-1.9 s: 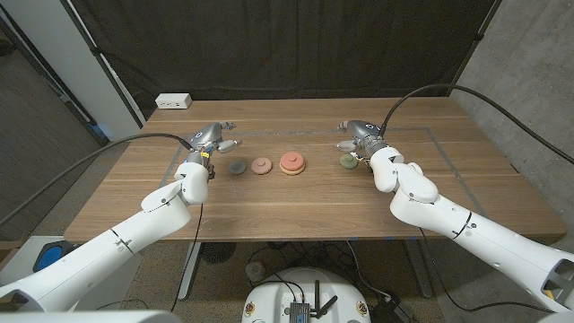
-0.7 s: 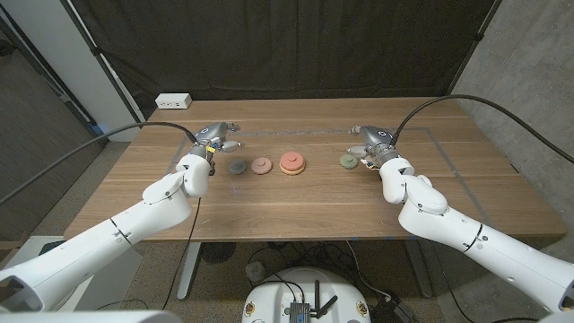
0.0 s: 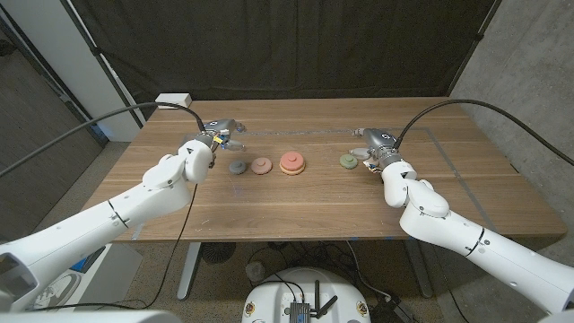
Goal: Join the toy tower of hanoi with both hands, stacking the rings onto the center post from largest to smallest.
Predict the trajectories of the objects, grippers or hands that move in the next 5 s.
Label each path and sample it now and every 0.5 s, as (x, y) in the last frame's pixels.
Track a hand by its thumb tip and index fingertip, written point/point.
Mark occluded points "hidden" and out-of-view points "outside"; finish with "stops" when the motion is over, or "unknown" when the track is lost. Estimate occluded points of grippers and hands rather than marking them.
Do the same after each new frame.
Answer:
left robot hand: (246, 148)/(245, 129) (246, 149)/(250, 134) (248, 155)/(253, 137) (252, 161)/(257, 142) (256, 166)/(262, 147) (260, 171)/(265, 150) (261, 174)/(267, 153) stops

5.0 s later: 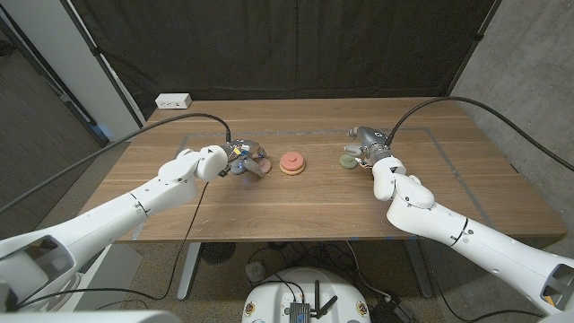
dusty pink ring: (261, 166) (261, 166) (260, 166) (260, 163) (259, 159) (260, 155) (263, 151) (268, 149) (274, 147) (280, 145) (284, 146)
left robot hand: (263, 176)/(266, 157) (262, 177)/(266, 158) (261, 176)/(265, 157) (261, 173)/(265, 153) (260, 169)/(264, 150) (260, 165)/(264, 146) (262, 161)/(268, 142) (267, 159)/(274, 140) (273, 157)/(280, 138) (279, 155)/(287, 136) (283, 156)/(291, 137)

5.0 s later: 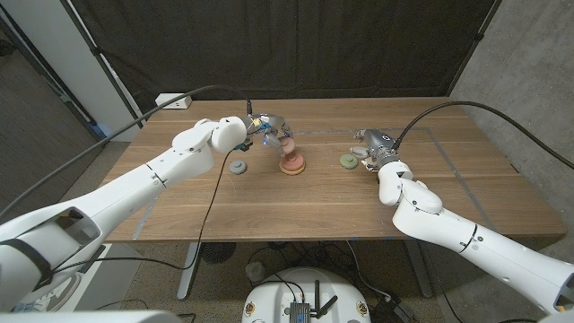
dusty pink ring: (284, 146) (287, 149) (290, 153) (293, 156) stops
left robot hand: (283, 156)/(291, 137) (286, 158)/(294, 139) (288, 162)/(297, 144) (290, 165)/(299, 147) (291, 166)/(300, 148) (291, 167)/(300, 149) (291, 167)/(300, 149) (291, 167)/(300, 149) (290, 168)/(300, 150) (288, 169)/(298, 150) (285, 167)/(296, 148)

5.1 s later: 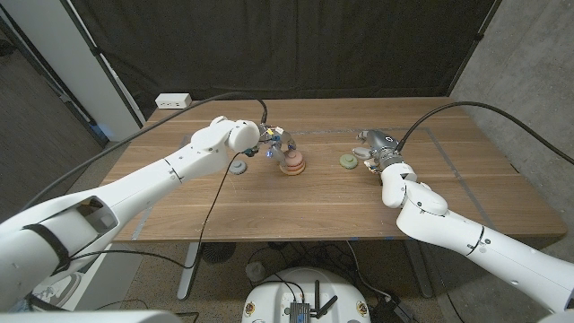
left robot hand: (284, 167)/(295, 148) (279, 165)/(286, 146) (273, 163)/(278, 144) (267, 161)/(269, 143) (262, 159)/(263, 142) (257, 155)/(258, 140) (251, 156)/(251, 140) (246, 158)/(246, 142) stops

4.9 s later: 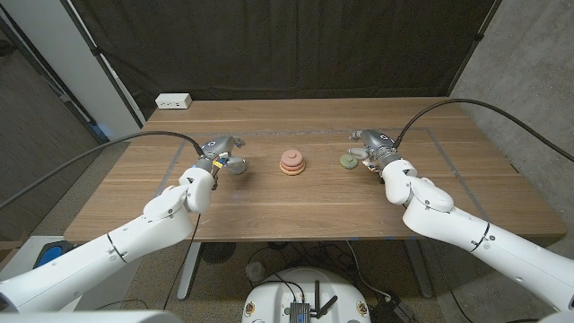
right robot hand: (347, 151)/(349, 137) (345, 153)/(348, 137) (345, 154)/(349, 139) (343, 156)/(350, 141) (343, 161)/(349, 144) (343, 163)/(350, 147) (344, 165)/(351, 150) stops

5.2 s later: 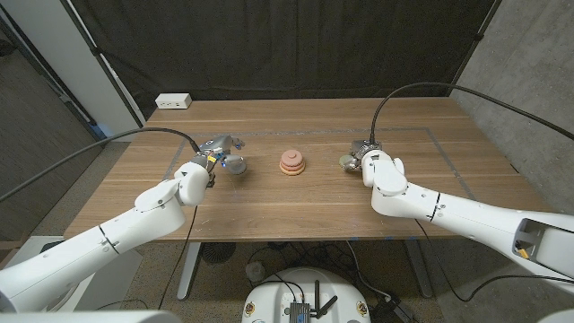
green ring: (348, 161) (346, 163) (346, 159) (345, 154) (344, 150) (339, 148) (333, 146) (323, 143) (313, 141) (306, 141) (301, 144)
right robot hand: (343, 169)/(350, 153) (343, 170)/(349, 154) (343, 166)/(349, 150) (342, 161)/(348, 145) (340, 158)/(345, 141) (335, 155)/(341, 139) (330, 153)/(334, 137) (321, 151)/(324, 134) (313, 150)/(315, 132) (307, 150)/(306, 132) (302, 152)/(301, 134)

